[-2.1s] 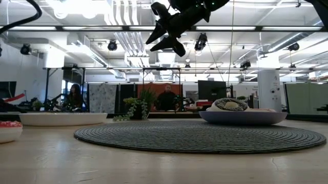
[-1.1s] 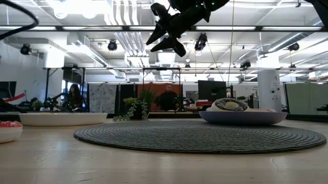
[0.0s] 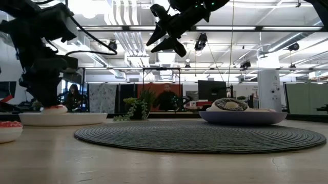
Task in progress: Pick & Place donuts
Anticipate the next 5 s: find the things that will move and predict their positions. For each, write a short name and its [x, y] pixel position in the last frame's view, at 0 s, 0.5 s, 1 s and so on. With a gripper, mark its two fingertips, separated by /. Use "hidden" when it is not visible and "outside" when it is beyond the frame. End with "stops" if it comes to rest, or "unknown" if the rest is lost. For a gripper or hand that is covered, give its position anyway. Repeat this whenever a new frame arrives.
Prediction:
red-topped donut: [54, 111] [53, 118] stops
pale cream donut: hidden hidden hidden hidden hidden [11, 95] [29, 97] [61, 102] [64, 110] [63, 117] [63, 117]
robot's left gripper: [57, 107]/[58, 106] [51, 98]/[54, 95] [2, 66]/outside outside outside outside [51, 88]/[51, 88] [61, 100]/[61, 100] [64, 107]/[64, 107] [65, 98]/[71, 96] [63, 67]/[58, 57]

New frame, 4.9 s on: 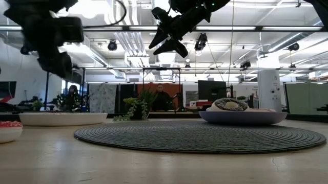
red frosted donut with sprinkles: [5, 132] [5, 132] [4, 130] [3, 126] [53, 108] [80, 106] [80, 113] [79, 118] stops
robot's left gripper: [69, 66]/[66, 57] [37, 87]/[23, 77] [29, 100]/[12, 91] [11, 108]/[4, 104] [80, 77]/[80, 77] [84, 105]/[84, 105] [84, 103]/[86, 102] [84, 78]/[85, 76] [92, 53]/[93, 49] [83, 36]/[84, 31] [86, 35]/[85, 29]
robot's right gripper: [150, 49]/[153, 54] [150, 49]/[153, 54] [151, 51]/[155, 55] [151, 51]/[155, 56] [152, 49]/[155, 54] [152, 48]/[156, 52] [152, 48]/[156, 52] [152, 47]/[156, 52] [169, 29]/[172, 34] [210, 25]/[212, 31] [231, 19]/[230, 27]

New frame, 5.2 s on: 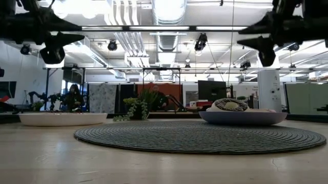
robot's left gripper: [85, 40]/[84, 34] [81, 55]/[81, 50] [81, 60]/[81, 55] [85, 51]/[85, 45] [85, 51]/[85, 45] [85, 50]/[84, 44] [84, 47]/[83, 41] [82, 45]/[80, 43] stops
robot's right gripper: [236, 32]/[235, 40] [242, 61]/[242, 68] [246, 69]/[246, 75] [254, 38]/[251, 46] [265, 28]/[260, 38] [264, 30]/[259, 40] stops

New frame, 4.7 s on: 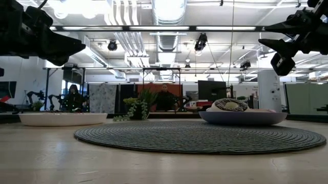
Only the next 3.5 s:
robot's right gripper: [263, 32]/[259, 41] [263, 32]/[259, 41] [264, 35]/[258, 39] [265, 43]/[259, 46] stops

